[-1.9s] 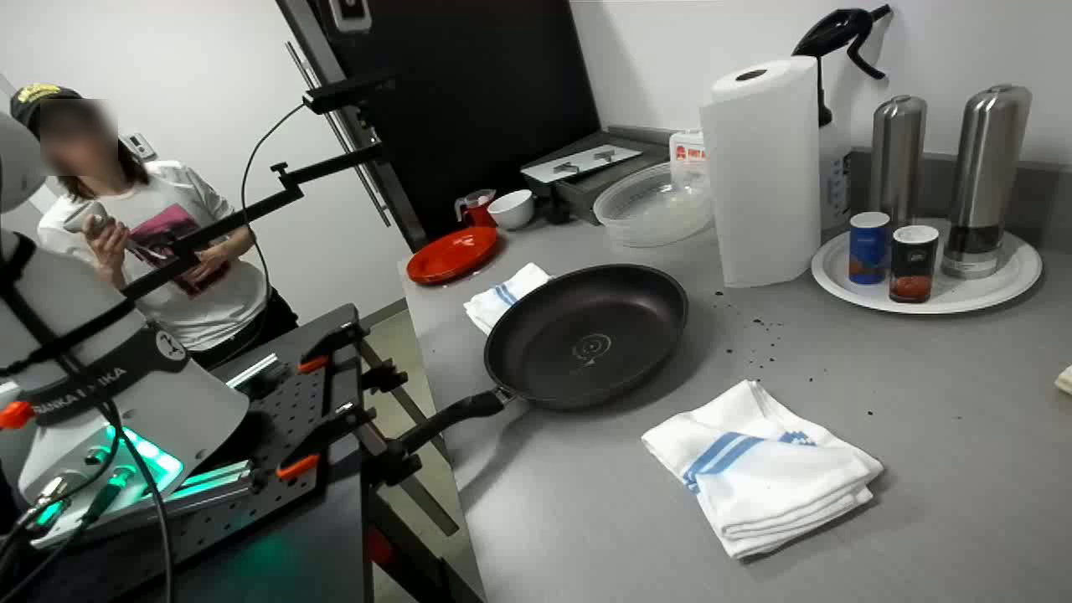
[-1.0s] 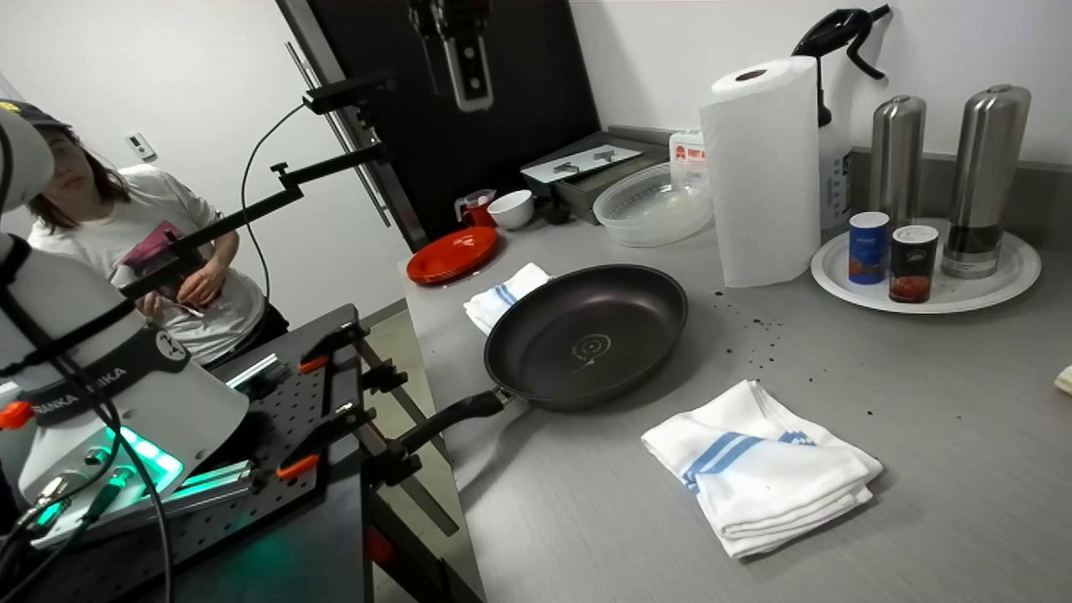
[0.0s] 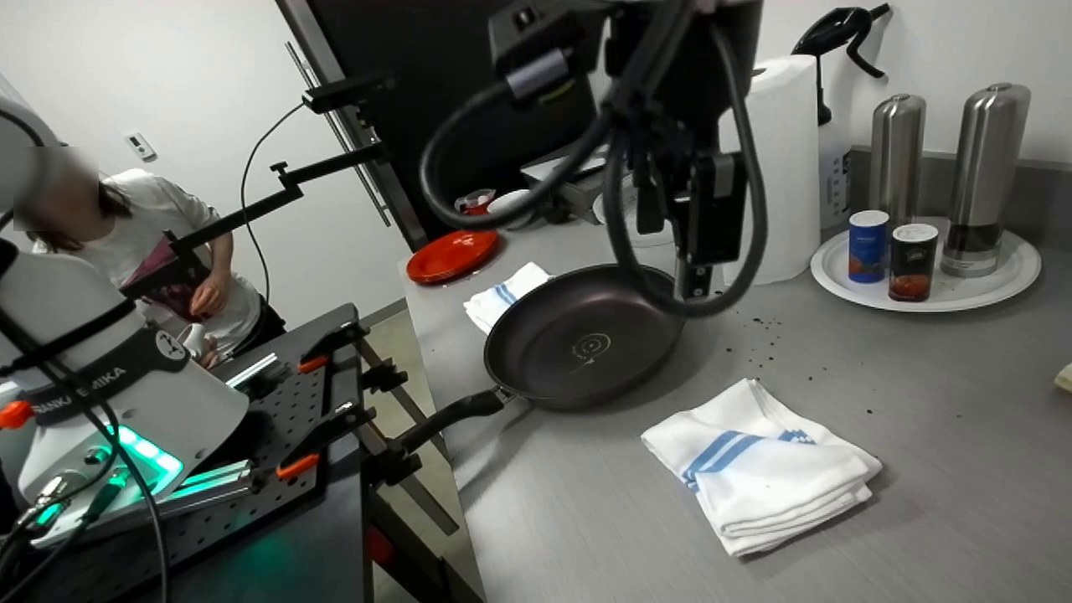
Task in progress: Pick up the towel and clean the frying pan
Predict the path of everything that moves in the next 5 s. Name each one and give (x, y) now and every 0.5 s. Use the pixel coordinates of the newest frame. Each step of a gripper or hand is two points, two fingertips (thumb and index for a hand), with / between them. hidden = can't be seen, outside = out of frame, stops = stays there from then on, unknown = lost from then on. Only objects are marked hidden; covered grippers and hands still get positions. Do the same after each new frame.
white towel with blue stripes: (762, 466) (762, 466) (762, 466) (762, 466) (762, 466) (762, 466) (762, 466) (763, 464) (765, 461) (745, 440) (689, 385)
hand on the right: (198, 290)/(193, 313) (201, 294)/(196, 317) (206, 298)/(201, 320) (215, 300)/(210, 322) (228, 303)/(221, 325) (229, 304)/(222, 326) (230, 305)/(223, 327) (229, 305)/(222, 327) (226, 305)/(219, 327) (223, 300)/(217, 321) (224, 283)/(218, 304)
gripper: (690, 304)/(652, 240) (754, 373)/(716, 299) (763, 421)/(731, 343) (755, 448)/(728, 371) (752, 464)/(727, 390) (759, 484)/(734, 410) (762, 505)/(739, 430) (757, 497)/(740, 447) (754, 471)/(750, 459) (751, 463)/(748, 453) (707, 417)/(704, 408)

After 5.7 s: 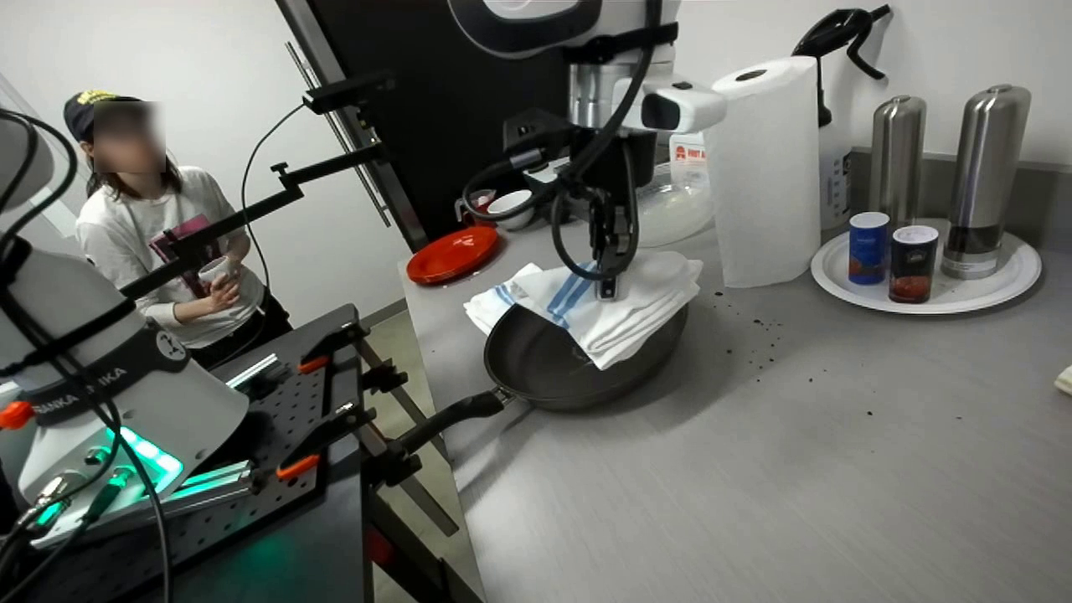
white towel with blue stripes: (606, 303) (599, 324) (592, 344) (587, 362) (595, 365) (606, 368) (602, 371) (591, 367) (584, 349) (561, 332) (555, 315)
hand on the left: (216, 283)/(236, 280) (245, 290)/(263, 287) (274, 296)/(290, 294) (296, 302)/(311, 300) (290, 307)/(306, 306) (290, 310)/(305, 308) (296, 307)/(312, 305) (307, 295)/(322, 292) (311, 289)/(326, 285) (310, 289)/(327, 287) (280, 284)/(297, 281)
hand on the right: (224, 260)/(219, 280) (227, 267)/(222, 288) (229, 275)/(224, 295) (231, 281)/(226, 301) (231, 281)/(226, 301) (233, 281)/(227, 301) (234, 283)/(229, 303) (236, 283)/(232, 303) (238, 282)/(234, 300) (236, 280)/(233, 300) (231, 274)/(226, 294)
gripper: (609, 301)/(606, 296) (572, 309)/(570, 305) (574, 345)/(572, 342) (594, 371)/(591, 368) (607, 378)/(605, 376) (622, 381)/(620, 379) (617, 385)/(614, 384) (594, 376)/(592, 374) (587, 352)/(586, 350) (559, 334)/(558, 331) (546, 321)/(546, 317)

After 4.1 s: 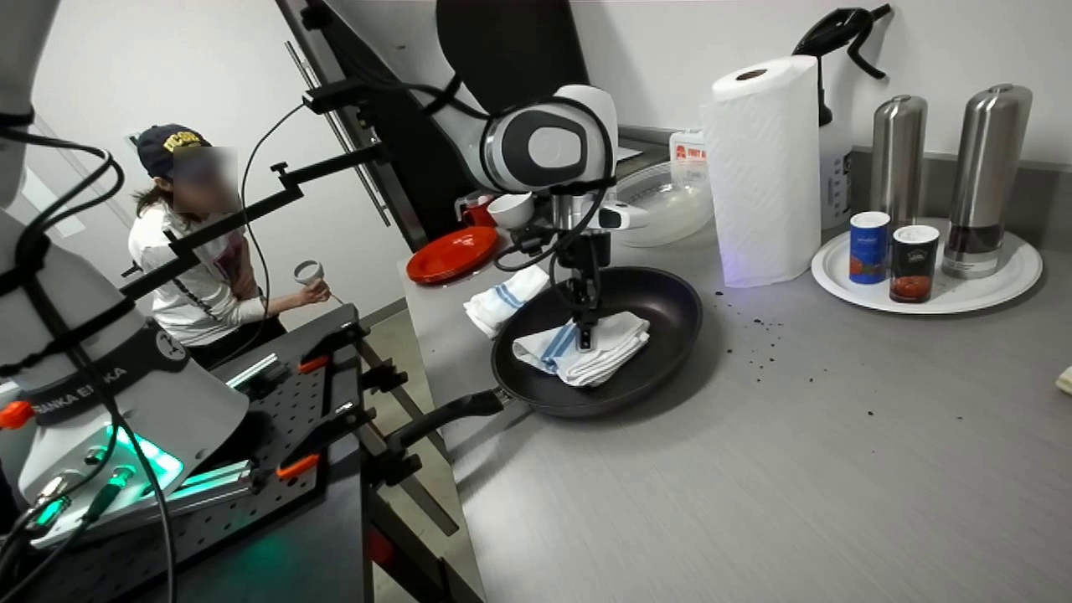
white towel with blue stripes: (583, 347) (558, 329) (555, 312) (556, 295) (578, 266) (622, 317) (666, 368) (707, 417) (716, 445) (724, 475) (729, 484)
hand on the left: (312, 288)/(327, 285) (310, 290)/(327, 288) (275, 283)/(292, 280) (234, 278)/(253, 273) (152, 301)/(176, 295) outside outside outside outside outside outside
hand on the right: (238, 281)/(235, 300) (236, 280)/(233, 300) (230, 273)/(225, 293) (223, 266)/(216, 286) (198, 263)/(184, 285) (197, 276)/(188, 298) (197, 289)/(191, 312) (196, 302)/(194, 325) (196, 307)/(194, 330) (192, 307)/(190, 331) (183, 297)/(176, 321)
gripper: (586, 350)/(584, 348) (555, 332)/(554, 328) (546, 320)/(545, 316) (556, 293)/(555, 288) (576, 265)/(575, 260) (611, 263)/(612, 256) (668, 344)/(668, 335) (693, 408)/(692, 398) (707, 438)/(704, 427) (714, 469)/(711, 454) (717, 480)/(703, 424)

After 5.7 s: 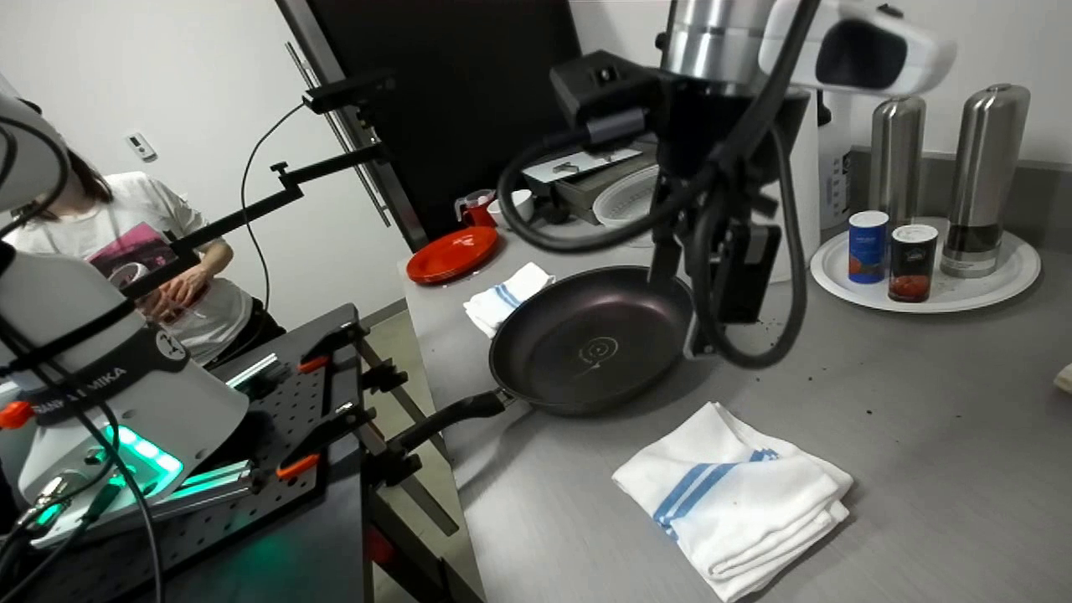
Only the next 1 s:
hand on the left: (136, 298)/(157, 293) (117, 268)/(139, 266) (108, 258)/(129, 257)
gripper: (698, 361)/(662, 294) (557, 212)/(510, 175) (386, 195)/(345, 169)

